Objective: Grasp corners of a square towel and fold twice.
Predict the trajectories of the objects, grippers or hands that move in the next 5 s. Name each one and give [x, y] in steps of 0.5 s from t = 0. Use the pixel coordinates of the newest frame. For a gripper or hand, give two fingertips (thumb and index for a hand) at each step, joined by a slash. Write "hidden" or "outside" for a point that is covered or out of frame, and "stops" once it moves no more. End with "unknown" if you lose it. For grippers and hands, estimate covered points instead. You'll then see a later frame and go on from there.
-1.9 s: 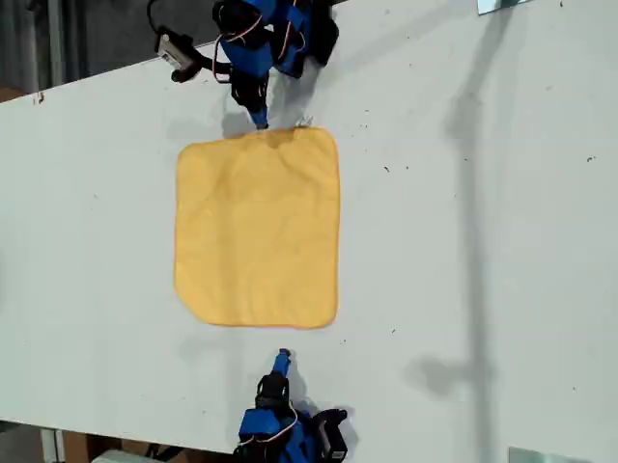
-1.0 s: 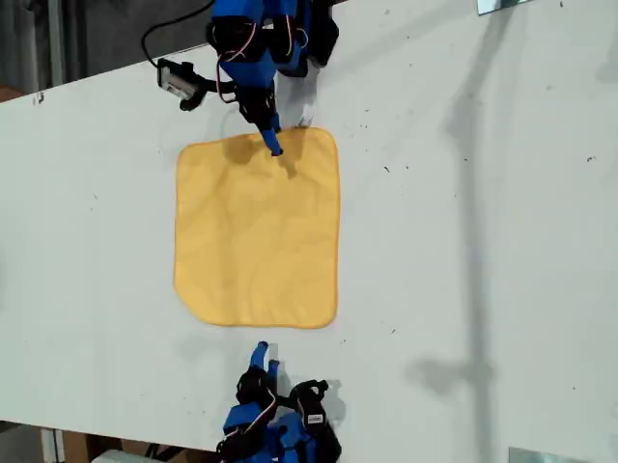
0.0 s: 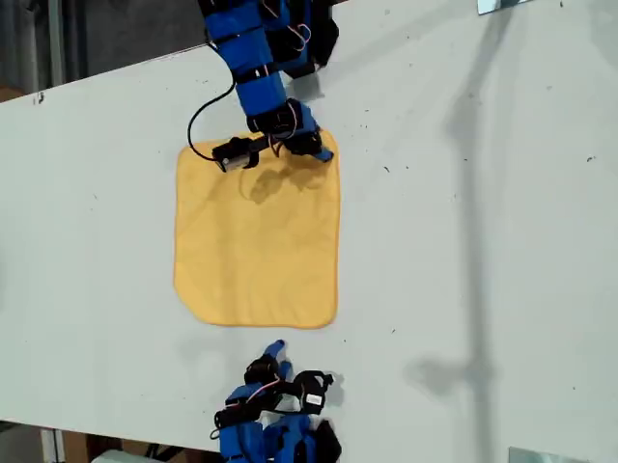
yellow towel: [257, 228] [256, 230] [256, 230] [255, 230] [254, 228] [236, 228] [212, 228] [191, 230] [192, 230] [194, 230] [202, 229]
human hand (lower) on the left: outside outside outside outside outside outside [603, 358]/[606, 377] [580, 366]/[575, 382] [559, 360]/[557, 382] [582, 356]/[579, 377] outside
human hand (upper) on the right: outside outside outside outside outside outside [611, 23]/[610, 14] [584, 29]/[577, 13] [562, 49]/[554, 34] [582, 46]/[573, 29] [610, 27]/[606, 13]
robot's left gripper: [283, 355]/[280, 342] [288, 351]/[286, 338] [315, 333]/[316, 314] [326, 317]/[326, 306] [321, 308]/[321, 308] [266, 303]/[266, 303] [171, 313]/[171, 313] [145, 317]/[145, 317] [152, 316]/[152, 316] [156, 319]/[156, 319] [174, 312]/[174, 312]
robot's right gripper: [317, 135]/[310, 116] [317, 140]/[316, 139] [317, 139]/[317, 139] [318, 138]/[318, 138] [314, 136]/[314, 136] [265, 140]/[265, 140] [184, 157]/[184, 157] [154, 148]/[155, 148] [161, 151]/[161, 151] [164, 161]/[164, 161] [175, 154]/[175, 153]

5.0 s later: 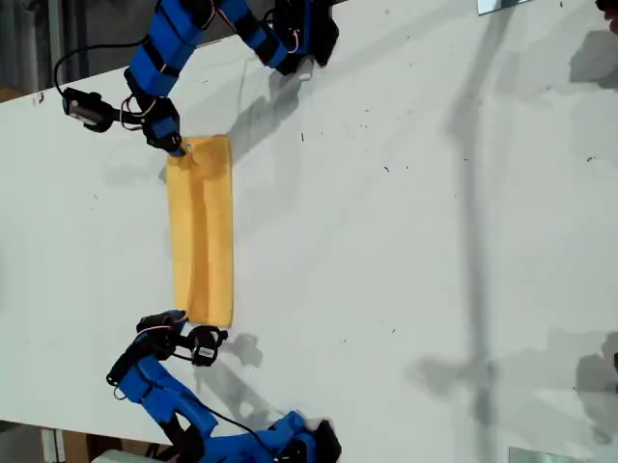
yellow towel: [202, 229] [204, 229] [204, 230] [205, 231] [205, 231] [205, 230] [205, 223] [207, 203] [210, 175] [210, 174] [205, 192]
robot's left gripper: [174, 312]/[174, 312] [206, 315]/[206, 315] [208, 316]/[208, 316] [205, 321]/[202, 305] [206, 328]/[203, 313] [201, 342]/[196, 328] [233, 371]/[224, 361] [245, 374]/[235, 366] [265, 363]/[255, 354] stops
robot's right gripper: [175, 154]/[175, 153] [202, 152]/[202, 152] [208, 151]/[209, 149] [209, 146]/[213, 126] [202, 139]/[207, 118] [208, 141]/[211, 118] [215, 134]/[218, 112] [221, 122]/[221, 121] [231, 96]/[231, 95] [208, 103]/[208, 102] [176, 145]/[177, 145]

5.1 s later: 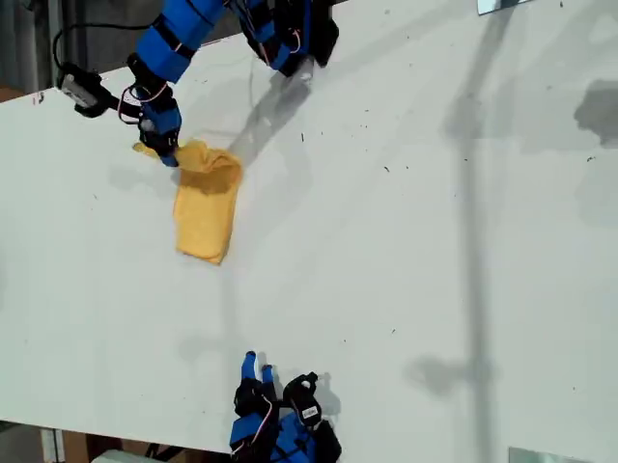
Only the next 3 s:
yellow towel: [204, 198] [202, 211] [202, 218] [204, 226] stops
human hand (upper) on the right: outside [602, 139]/[595, 84] [590, 152]/[576, 103] [596, 138]/[571, 101] outside outside outside
robot's right gripper: [170, 162]/[170, 161] [175, 223]/[175, 223] [176, 239]/[176, 236] [171, 236]/[174, 217] [203, 168]/[207, 149] [247, 131]/[252, 116] [257, 122]/[261, 114]

